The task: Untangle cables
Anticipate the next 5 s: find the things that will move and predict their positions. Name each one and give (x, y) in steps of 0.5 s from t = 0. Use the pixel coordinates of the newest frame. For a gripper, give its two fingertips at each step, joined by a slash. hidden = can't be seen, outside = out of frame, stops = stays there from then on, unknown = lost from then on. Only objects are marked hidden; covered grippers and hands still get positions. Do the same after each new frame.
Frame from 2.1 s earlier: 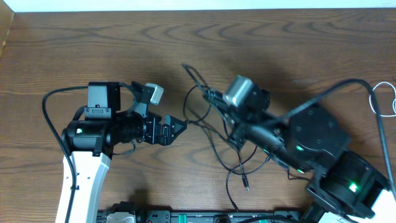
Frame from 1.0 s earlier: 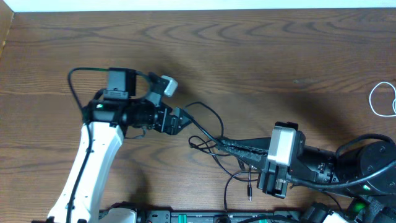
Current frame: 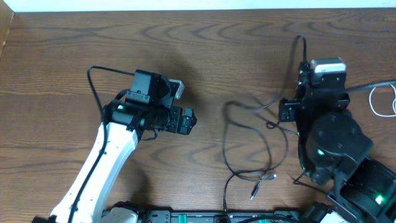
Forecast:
short black cable: (241, 154) (249, 157) (248, 157) (244, 155) (244, 155) (240, 151) (235, 147) (223, 141) (178, 130) (149, 125) (142, 130)
long black cable: (287, 127) (284, 128) (276, 128) (272, 130) (274, 131) (288, 130) (301, 130) (310, 130) (300, 133) (299, 136) (312, 137)
robot's left gripper: (169, 115)/(195, 121) (207, 126)/(223, 137) (215, 117)/(233, 130) (215, 117)/(233, 129) (225, 118)/(241, 129) (224, 111)/(235, 118) (218, 117)/(219, 117) (191, 114)/(192, 114) (136, 112)/(137, 112) (70, 133)/(71, 132) (64, 139)/(65, 137)
robot's right gripper: (301, 65)/(301, 65) (268, 54)/(268, 54) (244, 65)/(244, 65) (253, 76)/(253, 76) (253, 78)/(253, 78) (271, 98)/(271, 98) (342, 72)/(342, 72) outside outside outside outside

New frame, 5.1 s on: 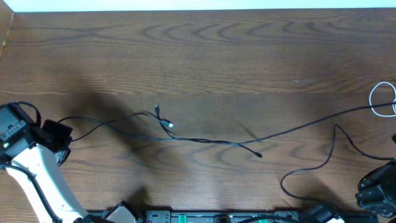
short black cable: (141, 131) (137, 124) (133, 119) (133, 117) (132, 116) (132, 120) (133, 129) (130, 127) stops
long black cable: (314, 138) (286, 125) (260, 116) (244, 122) (236, 125) (231, 128) (224, 130) stops
robot's left gripper: (63, 141)/(63, 140) (66, 140)/(66, 139) (83, 130)/(83, 129) (85, 131)/(85, 130) (85, 131)/(86, 130) (106, 119)/(108, 116) (125, 111)/(128, 110) (118, 115)/(123, 115) (116, 133)/(122, 133) (98, 138)/(103, 136) (98, 139)/(103, 137)
robot's right gripper: outside outside (259, 59)/(259, 59) (244, 85)/(244, 85) (252, 105)/(257, 105) (223, 114)/(246, 106) (235, 114)/(260, 100) (196, 127)/(210, 105) (185, 146)/(190, 119) (171, 154)/(173, 127) (163, 157)/(167, 132)

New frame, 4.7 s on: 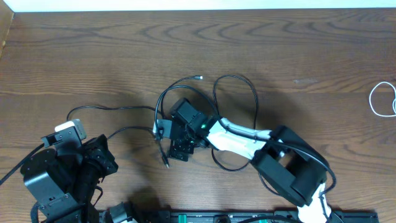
long black cable: (223, 128) (222, 128) (226, 126) (236, 123) (258, 131) (263, 145) (264, 158) (269, 164) stops
robot's right gripper: (168, 156)/(172, 130) (160, 147)/(168, 124) (173, 132)/(175, 128) (183, 114)/(183, 114) (266, 69)/(266, 69) (271, 124)/(271, 124) (263, 146)/(263, 146) (249, 159)/(266, 169) (236, 143)/(258, 151) (244, 128)/(270, 144) (266, 143)/(290, 165)

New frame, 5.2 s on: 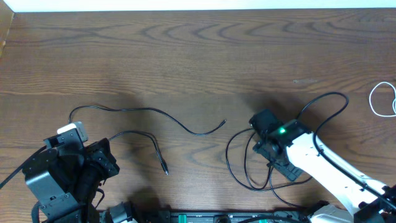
long black cable: (269, 164) (270, 162) (272, 160) (272, 159) (270, 156) (265, 147) (253, 133) (263, 113) (306, 107) (356, 115) (369, 114)
robot's right gripper: (266, 150)/(290, 171) (264, 161)/(288, 181) (260, 166)/(281, 190) (262, 171)/(280, 193) (258, 167)/(273, 187) (259, 168)/(259, 168) (259, 154)/(259, 154) (260, 103)/(260, 103) (383, 52)/(383, 52) outside (373, 81)/(391, 100)

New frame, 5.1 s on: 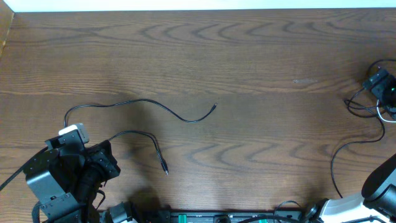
long black cable: (369, 113) (369, 113) (369, 113) (367, 112) (365, 112) (364, 111) (367, 102) (370, 93) (372, 84) (368, 68) (366, 65)
robot's right gripper: (369, 81)/(391, 104) (356, 88)/(358, 118) (351, 112)/(355, 142) (345, 119)/(360, 147) (327, 137)/(343, 162) (332, 143)/(332, 143) (366, 81)/(366, 81) outside outside outside outside

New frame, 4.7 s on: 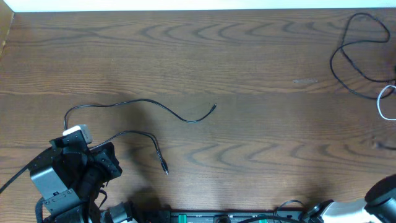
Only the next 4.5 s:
robot's right gripper: outside (373, 49)/(392, 71) (318, 72)/(348, 70) (330, 70)/(359, 67) (343, 62)/(367, 64) (342, 72)/(364, 75) (368, 81)/(368, 81) (380, 61)/(380, 61) outside outside

